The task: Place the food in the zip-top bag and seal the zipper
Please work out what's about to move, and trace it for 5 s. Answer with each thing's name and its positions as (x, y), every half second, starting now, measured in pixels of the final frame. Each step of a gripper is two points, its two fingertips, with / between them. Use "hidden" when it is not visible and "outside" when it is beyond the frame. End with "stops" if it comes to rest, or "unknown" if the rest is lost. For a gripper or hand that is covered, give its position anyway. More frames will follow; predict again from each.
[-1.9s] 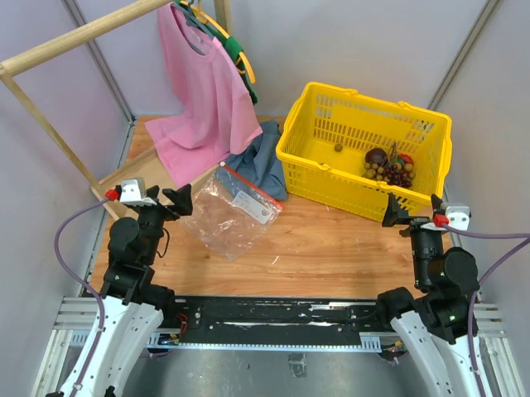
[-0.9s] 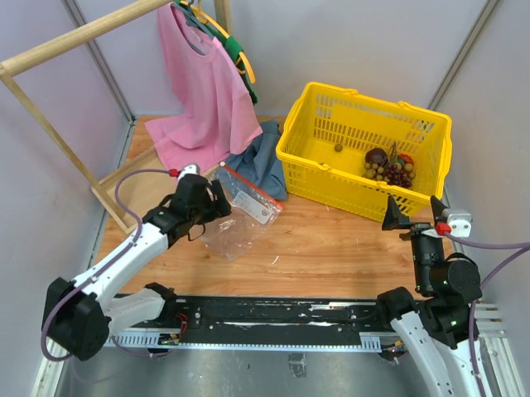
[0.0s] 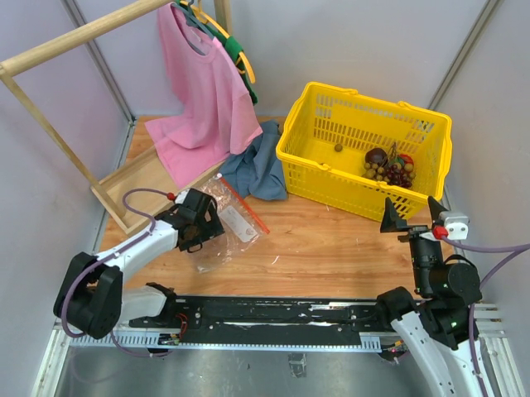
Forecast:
clear zip-top bag with red zipper: (220, 225) (215, 229) (215, 229) (215, 229) (208, 237) (204, 240) (207, 238) (212, 236) (218, 235) (223, 234) (227, 234)
robot's left gripper: (193, 244)/(219, 232) (197, 223)/(223, 211) (215, 199)/(240, 187) (221, 207)/(239, 200) (231, 209)/(231, 209) (228, 212)/(228, 212) (229, 216)/(229, 216) (242, 216)/(242, 216) (250, 215)/(250, 215) (253, 214)/(253, 214) (255, 216)/(255, 216)
robot's right gripper: (388, 196)/(427, 194) (387, 197)/(426, 194) (386, 198)/(425, 195) (385, 199)/(424, 195) (383, 199)/(422, 194) (370, 199)/(406, 190) (335, 202)/(364, 185) (289, 221)/(305, 202) (264, 222)/(280, 212) (258, 224)/(272, 218) (260, 226)/(264, 225)

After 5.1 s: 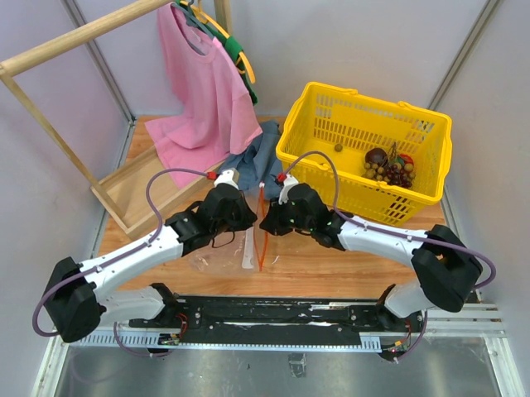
clear zip-top bag with red zipper: (228, 234) (235, 229) (242, 226) (251, 215) (258, 208) (261, 212) (265, 207) (260, 206) (239, 202) (243, 203) (254, 203)
robot's left gripper: (255, 216)/(256, 216) (256, 214)/(262, 213) (255, 214)/(256, 214) (239, 196)/(240, 196) (255, 199)/(255, 199) (254, 200)/(254, 200) (239, 202)/(240, 202) (240, 200)/(241, 200) (236, 183)/(236, 183) (242, 188)/(242, 188) (234, 195)/(234, 195)
robot's right gripper: (260, 225)/(262, 225) (260, 221)/(260, 221) (264, 218)/(265, 217) (283, 192)/(283, 192) (275, 191)/(286, 185) (282, 190)/(284, 189) (291, 185)/(292, 185) (275, 193)/(288, 185) (269, 185)/(292, 168) (253, 197)/(274, 183) (282, 192)/(283, 192)

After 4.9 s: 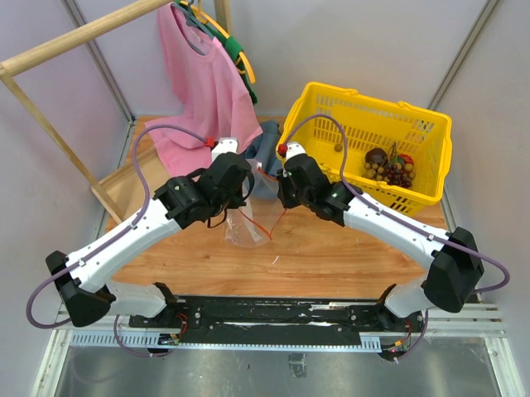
clear zip-top bag with red zipper: (253, 204) (258, 196) (259, 196) (258, 196) (251, 201) (245, 202) stops
robot's left gripper: (237, 193)/(238, 193) (230, 203)/(239, 202) (249, 206)/(258, 204) (239, 200)/(239, 199) (223, 203)/(223, 203) (234, 204)/(234, 204) (237, 201)/(237, 201) stops
robot's right gripper: (279, 194)/(280, 194) (284, 189)/(284, 189) (277, 191)/(278, 191) (283, 190)/(283, 190) (280, 199)/(281, 198) (268, 198)/(283, 191) (316, 158)/(342, 151) (376, 159)/(406, 159) (374, 178)/(398, 178) (374, 156)/(401, 157) (374, 142)/(396, 145)

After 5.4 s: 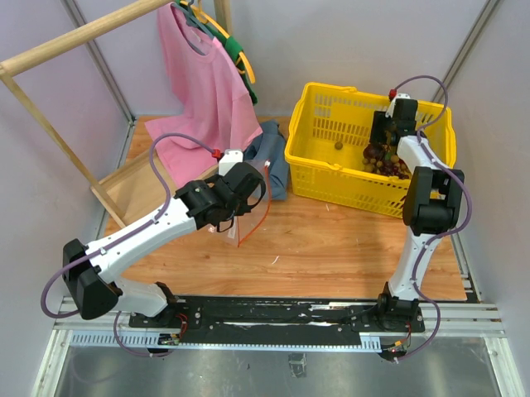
yellow-brown longan bunch: (382, 163) (381, 164) (379, 165) (378, 166) (377, 167) (372, 165) (365, 163) (353, 159) (344, 151) (340, 149) (342, 147)
dark maroon round fruit: (374, 153) (374, 153) hidden hidden hidden (351, 160) stops
robot's right gripper: (372, 137)/(389, 138) (371, 155)/(389, 156) (352, 167)/(371, 167) (350, 166)/(370, 165) (357, 160)/(360, 160) (356, 149)/(358, 149) (360, 133)/(362, 133) (351, 127)/(354, 127) (339, 113)/(342, 113) (338, 99)/(340, 98) (337, 104)/(339, 103)

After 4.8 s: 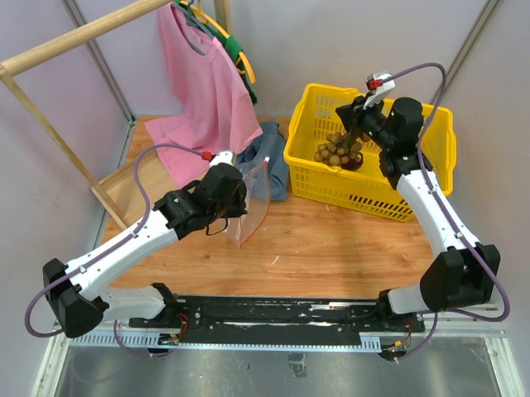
clear zip-top bag with red zipper: (245, 201) (248, 200) (252, 200) (256, 204) (242, 213) (239, 216) (240, 215) (247, 211) (255, 216) (257, 228) (247, 228)
yellow-brown longan bunch: (340, 149) (335, 147) (309, 163) (275, 191) (278, 206) (279, 207) (278, 202) (287, 204) (293, 211) (291, 222) (286, 225)
robot's left gripper: (244, 203)/(244, 203) (247, 199)/(248, 199) (257, 198)/(258, 198) (263, 202)/(263, 202) (259, 205)/(260, 205) (260, 206)/(260, 206) (257, 204)/(257, 204) (271, 203)/(271, 203) (286, 206)/(287, 206) (280, 218)/(280, 218) (277, 214)/(277, 214)
robot's right gripper: (336, 109)/(338, 108) (338, 94)/(340, 92) (297, 120)/(299, 117) (257, 150)/(258, 147) (256, 166)/(257, 164) (261, 160)/(263, 158) (263, 160)/(264, 158) (265, 159)/(266, 157) (281, 158)/(283, 157) (262, 184)/(264, 182) (263, 180)/(265, 179)

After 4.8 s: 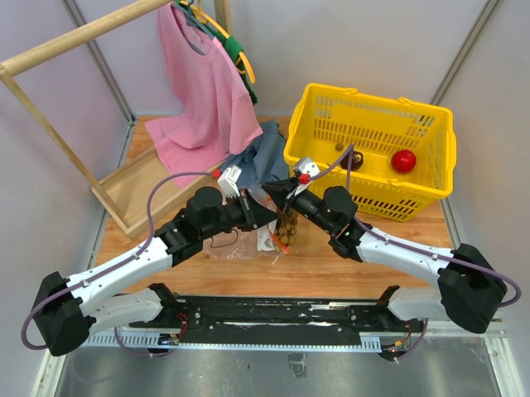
clear zip-top bag with red zipper: (246, 227) (250, 229) (250, 232) (251, 231) (253, 228) (253, 228) (253, 227) (258, 220) (266, 209) (266, 203) (262, 210)
yellow-brown longan bunch: (287, 226) (284, 224) (280, 227) (281, 226) (282, 225) (282, 224) (282, 223) (278, 220) (273, 216) (266, 218) (258, 218)
robot's left gripper: (277, 215)/(277, 215) (271, 216)/(272, 216) (266, 219)/(266, 219) (280, 216)/(281, 216) (272, 215)/(272, 215) (271, 214)/(271, 214) (271, 213)/(271, 213) (272, 213)/(272, 213) (262, 205)/(263, 205) (252, 207)/(252, 206) (235, 206)/(236, 206)
robot's right gripper: (262, 185)/(264, 183) (269, 174)/(271, 173) (260, 180)/(262, 178) (263, 180)/(266, 177) (259, 179)/(273, 167) (303, 211)/(316, 203) (297, 234)/(308, 229) (292, 226)/(294, 225) (293, 199)/(294, 199) (282, 192)/(283, 191) (292, 190)/(293, 190)

